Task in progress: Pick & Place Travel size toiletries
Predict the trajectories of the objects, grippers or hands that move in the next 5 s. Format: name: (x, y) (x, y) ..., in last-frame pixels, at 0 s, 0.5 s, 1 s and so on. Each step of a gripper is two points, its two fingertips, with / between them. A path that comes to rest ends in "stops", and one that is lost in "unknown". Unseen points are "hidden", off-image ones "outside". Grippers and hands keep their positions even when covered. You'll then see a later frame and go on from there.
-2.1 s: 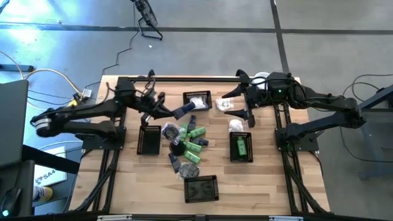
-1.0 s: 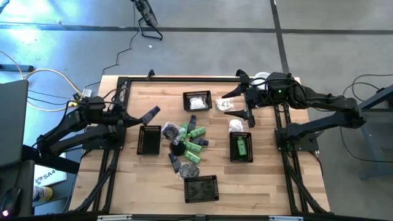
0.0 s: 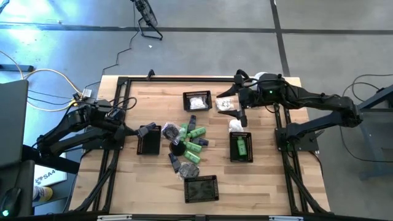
dark blue travel bottle: (146, 130) (146, 130) (147, 134) (145, 138) (144, 142) stops
robot's left gripper: (137, 134)/(137, 134) (138, 134)/(138, 134) (140, 137)/(140, 137) (140, 138)/(140, 138) (140, 137)/(141, 138) (153, 121)/(153, 121) (159, 105)/(159, 105) (164, 103)/(164, 103) (166, 101)/(166, 101) (169, 117)/(169, 117) (168, 128)/(168, 128)
robot's right gripper: (218, 111)/(217, 98) (218, 112)/(217, 98) (218, 112)/(217, 98) (219, 113)/(217, 99) (219, 113)/(217, 99) (219, 113)/(217, 99) (219, 113)/(217, 99) (219, 114)/(218, 102) (222, 112)/(222, 112) (229, 115)/(229, 115) (230, 123)/(230, 123)

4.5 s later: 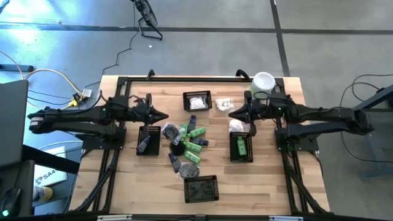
robot's left gripper: (169, 117)/(169, 117) (168, 128)/(168, 128) (168, 125)/(168, 125) (168, 124)/(168, 124) (168, 124)/(168, 124) (168, 124)/(168, 124) (168, 123)/(168, 123) (168, 121)/(168, 121) (175, 120)/(175, 120) (177, 124)/(177, 124) (178, 137)/(178, 137)
robot's right gripper: (229, 115)/(229, 115) (230, 123)/(230, 123) (230, 123)/(229, 123) (230, 123)/(230, 123) (230, 119)/(230, 119) (229, 118)/(229, 118) (229, 116)/(229, 116) (230, 107)/(230, 107) (230, 107)/(230, 107) (230, 107)/(230, 107) (230, 111)/(230, 111)

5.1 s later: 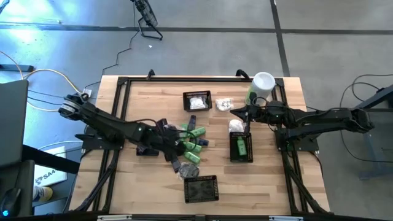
black disc in clear plastic bag: (172, 133) (172, 133) (172, 133) (172, 132) (171, 132) (171, 131) (171, 132) (176, 131) (184, 128) (185, 118) (187, 107)
robot's left gripper: (178, 139)/(178, 139) (176, 147)/(176, 147) (172, 142)/(173, 148) (173, 138)/(175, 147) (174, 136)/(176, 143) (175, 137)/(176, 141) (176, 141)/(176, 141) (181, 137)/(181, 137) (183, 130)/(183, 130) (186, 120)/(186, 120) (183, 105)/(183, 105)

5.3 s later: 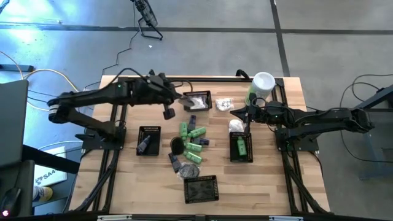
robot's left gripper: (181, 95)/(181, 95) (186, 93)/(186, 93) (186, 92)/(186, 92) (186, 92)/(186, 92) (186, 92)/(186, 92) (186, 92)/(186, 92) (186, 93)/(186, 93) (187, 91)/(187, 91) (188, 91)/(188, 91) (190, 92)/(190, 93) (185, 80)/(186, 86)
robot's right gripper: (230, 112)/(230, 112) (229, 110)/(229, 110) (220, 114)/(222, 105) (204, 114)/(206, 105) (193, 111)/(195, 102) (192, 108)/(193, 104) (193, 106)/(193, 105) (193, 106)/(193, 105) (193, 106)/(193, 105) (193, 105)/(193, 104) (194, 102)/(195, 101)

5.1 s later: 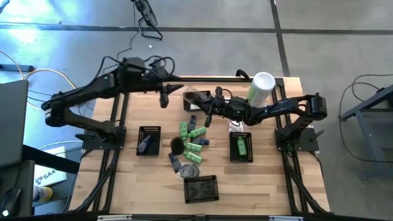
black disc in clear plastic bag: (193, 97) (199, 107) (203, 136) (204, 165) (200, 181) (200, 183) stops
robot's left gripper: (181, 79)/(183, 85) (172, 92)/(172, 96) (165, 101)/(166, 102) (166, 101)/(166, 103) (165, 100)/(166, 101) (165, 102)/(165, 103) stops
robot's right gripper: (195, 102)/(195, 101) (203, 113)/(203, 112) (207, 139)/(207, 138) (208, 166)/(208, 165) (206, 188)/(206, 187) (208, 189)/(208, 186) (211, 191)/(210, 184) (211, 183)/(211, 183) (215, 170)/(215, 170) stops

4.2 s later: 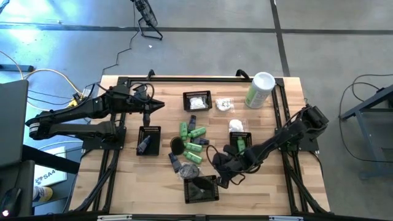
robot's right gripper: (215, 168)/(215, 168) (216, 171)/(216, 171) (214, 169)/(214, 169) (215, 173)/(215, 173) (216, 176)/(216, 176) (211, 162)/(211, 162) (208, 140)/(208, 140) (205, 126)/(205, 126) (204, 123)/(204, 123) (201, 116)/(201, 116) (201, 115)/(201, 115)

